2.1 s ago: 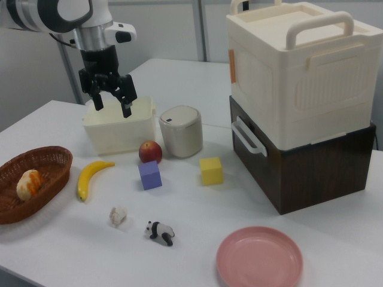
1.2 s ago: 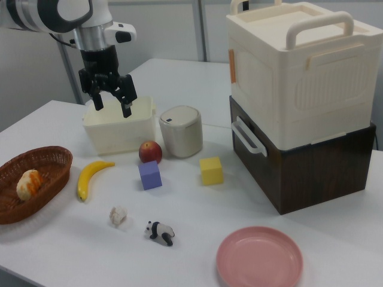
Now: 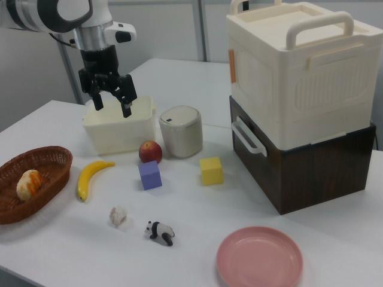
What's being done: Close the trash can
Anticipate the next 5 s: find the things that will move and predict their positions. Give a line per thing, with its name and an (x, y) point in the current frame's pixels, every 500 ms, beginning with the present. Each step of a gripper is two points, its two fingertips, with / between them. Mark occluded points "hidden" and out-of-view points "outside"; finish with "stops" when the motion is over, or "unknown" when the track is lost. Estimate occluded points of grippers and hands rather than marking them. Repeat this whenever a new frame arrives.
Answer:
black two-finger gripper: (99, 109)/(127, 116) (99, 109)/(127, 116) (99, 109)/(127, 115) (99, 108)/(127, 115) (104, 107)/(131, 114) (114, 103)/(141, 110) (128, 100)/(150, 106) (151, 101)/(157, 103) (160, 107)/(163, 108) (165, 113)/(168, 114) (169, 114)/(171, 115)

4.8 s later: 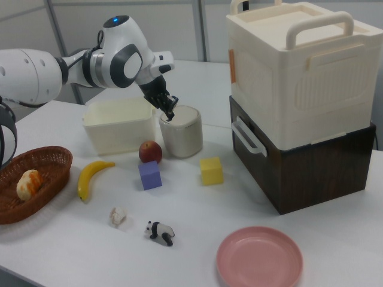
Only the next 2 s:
black two-finger gripper: (169, 117)/(171, 118) (169, 109)/(172, 110) (163, 103)/(167, 104) (129, 104)/(141, 107) (112, 107)/(135, 113)

